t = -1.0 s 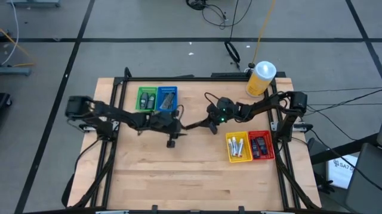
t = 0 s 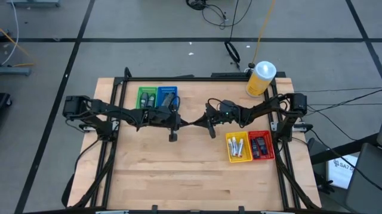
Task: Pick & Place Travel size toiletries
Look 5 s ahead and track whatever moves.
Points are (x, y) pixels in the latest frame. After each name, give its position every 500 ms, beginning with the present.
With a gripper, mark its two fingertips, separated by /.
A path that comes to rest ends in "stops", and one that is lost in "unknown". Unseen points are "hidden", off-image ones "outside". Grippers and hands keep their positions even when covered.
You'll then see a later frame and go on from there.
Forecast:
black comb: (189, 124) (178, 110) (168, 99) stops
robot's left gripper: (188, 124)/(188, 125) (165, 97)/(165, 97) (163, 96)/(165, 97) (170, 93)/(172, 97) (156, 110)/(156, 111) (152, 113)/(152, 115) (150, 116)/(150, 118) (150, 123)/(150, 125) stops
robot's right gripper: (193, 123)/(193, 122) (198, 116)/(198, 111) (201, 117)/(201, 111) (204, 120)/(204, 115) (206, 119)/(206, 116) (206, 119)/(206, 116) (206, 119)/(206, 116) (206, 119)/(206, 116) (206, 119)/(206, 116) (206, 119)/(206, 116) (214, 122)/(214, 120)

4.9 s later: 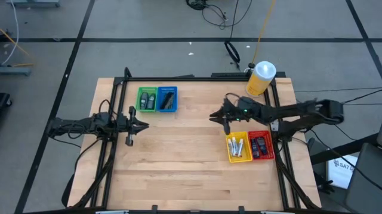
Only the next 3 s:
robot's right gripper: (208, 119)/(208, 116) (233, 137)/(232, 134) (238, 140)/(238, 137) (240, 137)/(239, 134) stops

